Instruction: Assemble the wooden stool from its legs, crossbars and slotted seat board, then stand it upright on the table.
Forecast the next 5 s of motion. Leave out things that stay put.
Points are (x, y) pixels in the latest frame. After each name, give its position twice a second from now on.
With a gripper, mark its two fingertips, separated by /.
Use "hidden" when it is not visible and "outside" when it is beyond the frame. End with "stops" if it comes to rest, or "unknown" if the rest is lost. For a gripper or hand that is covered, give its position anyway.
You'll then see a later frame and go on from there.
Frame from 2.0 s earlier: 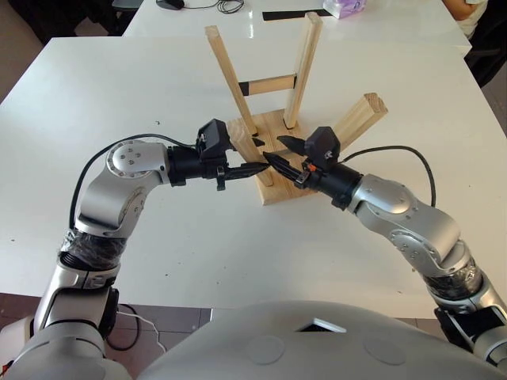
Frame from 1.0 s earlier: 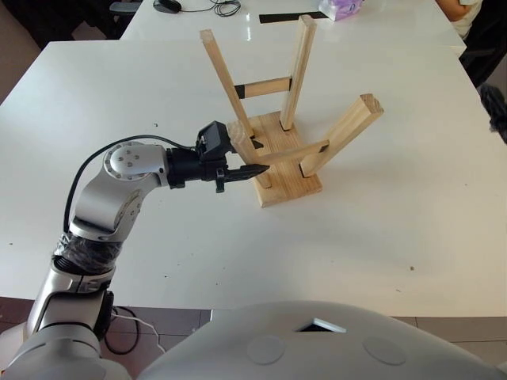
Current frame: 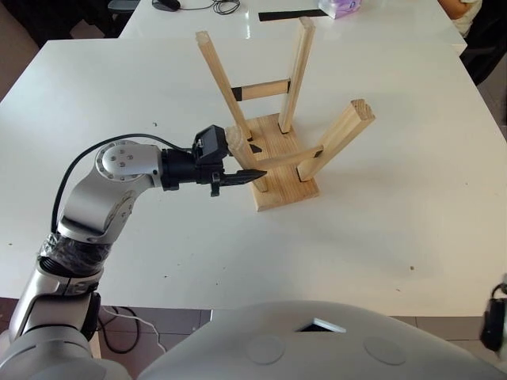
wooden stool: (280, 127) (276, 127) (281, 143) (282, 146) (282, 146) (283, 147) (287, 151) (290, 154) (292, 155) (292, 157) (290, 163)
left gripper: (262, 150)/(267, 172) (257, 150)/(261, 172) (260, 184)/(271, 208) (201, 174)/(208, 199) (210, 127)/(219, 140) (213, 109)/(223, 118) (205, 136)/(216, 155) (199, 164)/(211, 188) (198, 181)/(213, 197) (195, 177)/(210, 195) (194, 180)/(208, 200)
right gripper: outside (364, 83)/(336, 83) (386, 41)/(351, 50) (365, 181)/(349, 207) (330, 209)/(320, 235) (321, 216)/(313, 241) (350, 190)/(339, 214) (373, 170)/(358, 192) (365, 173)/(347, 195) (378, 172)/(361, 197) (387, 175)/(371, 203)

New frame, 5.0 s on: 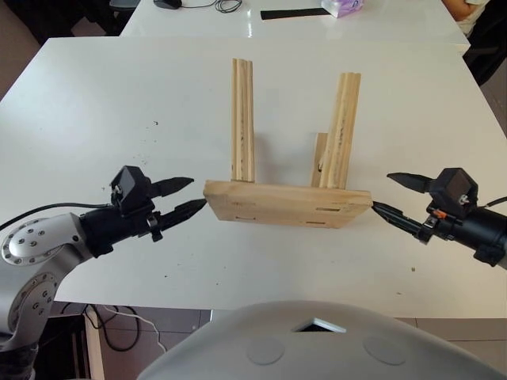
wooden stool: (290, 163) (280, 183) (280, 185) (282, 185) (284, 184) (289, 189) (308, 216) (335, 211) (285, 192) (263, 174) (264, 172)
left gripper: (194, 180)/(208, 200) (192, 206)/(194, 230) (193, 214)/(192, 237) (206, 219)/(207, 240) (219, 223)/(222, 243) (226, 228)/(229, 246) (208, 231)/(207, 255) (148, 207)/(167, 205) (164, 133)/(179, 129) (145, 83)/(158, 77) (140, 110)/(158, 109)
right gripper: (387, 175)/(371, 203) (363, 204)/(358, 236) (355, 223)/(349, 253) (348, 226)/(342, 252) (340, 229)/(335, 251) (346, 233)/(341, 253) (405, 245)/(404, 266) (452, 222)/(455, 214) (385, 179)/(384, 173) (368, 123)/(362, 117) (416, 117)/(392, 119)

